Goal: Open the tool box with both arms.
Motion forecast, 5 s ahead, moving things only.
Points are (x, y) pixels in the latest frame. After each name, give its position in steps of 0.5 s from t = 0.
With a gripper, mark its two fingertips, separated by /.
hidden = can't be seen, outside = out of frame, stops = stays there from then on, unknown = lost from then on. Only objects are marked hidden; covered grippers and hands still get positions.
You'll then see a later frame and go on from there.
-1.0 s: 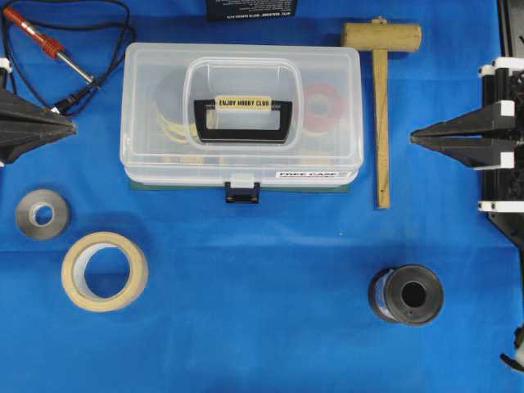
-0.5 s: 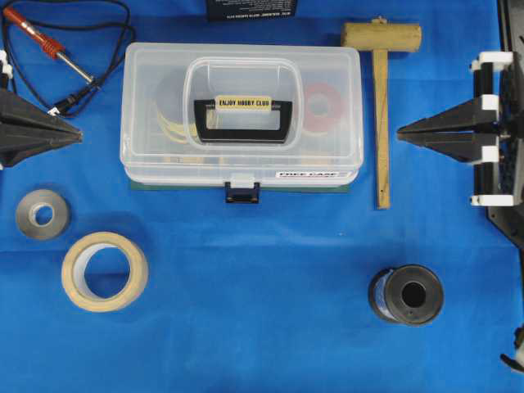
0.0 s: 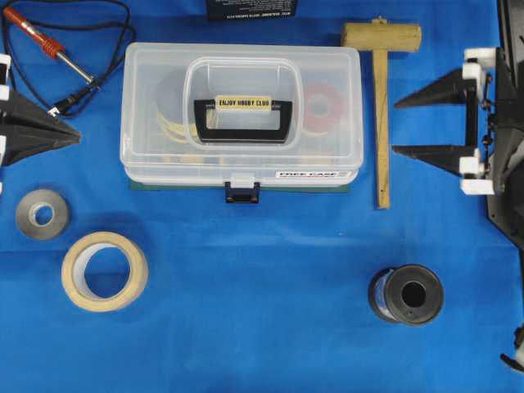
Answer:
translucent tool box lid: (242, 111) (242, 111) (242, 111) (242, 111) (242, 111) (242, 103) (242, 94) (242, 84) (242, 73) (242, 50) (242, 22)
robot's left gripper: (81, 135)/(80, 145) (89, 111)/(95, 163) (113, 112)/(122, 161) (125, 107)/(132, 158) (127, 106)/(133, 157) (121, 93)/(129, 147) (120, 83)/(129, 137) (120, 71)/(131, 125) (107, 41)/(123, 95) (101, 12)/(123, 65) outside/(123, 32)
robot's right gripper: (393, 157)/(398, 102) (392, 162)/(400, 113) (374, 162)/(383, 115) (363, 158)/(372, 110) (361, 157)/(371, 109) (361, 148)/(371, 99) (365, 140)/(376, 90) (368, 125)/(381, 75) (366, 103)/(383, 54) (367, 75)/(389, 27) (366, 45)/outside

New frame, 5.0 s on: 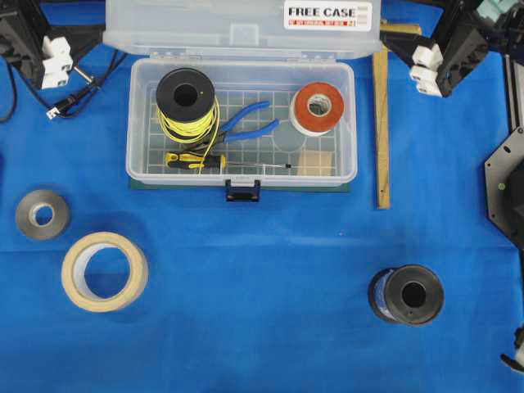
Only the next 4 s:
translucent tool box lid: (242, 22) (242, 8) (243, 3) stops
robot's left gripper: outside/(123, 32) outside/(122, 2) outside outside outside/(98, 30) (101, 67)/(110, 125) (104, 111)/(103, 170) (65, 115)/(63, 174) (58, 118)/(56, 176)
robot's right gripper: (366, 46)/(391, 0) (364, 19)/outside (376, 5)/outside (406, 15)/outside (397, 32)/outside (373, 116)/(387, 65) (371, 159)/(378, 105) (419, 163)/(424, 108) (428, 171)/(432, 118)

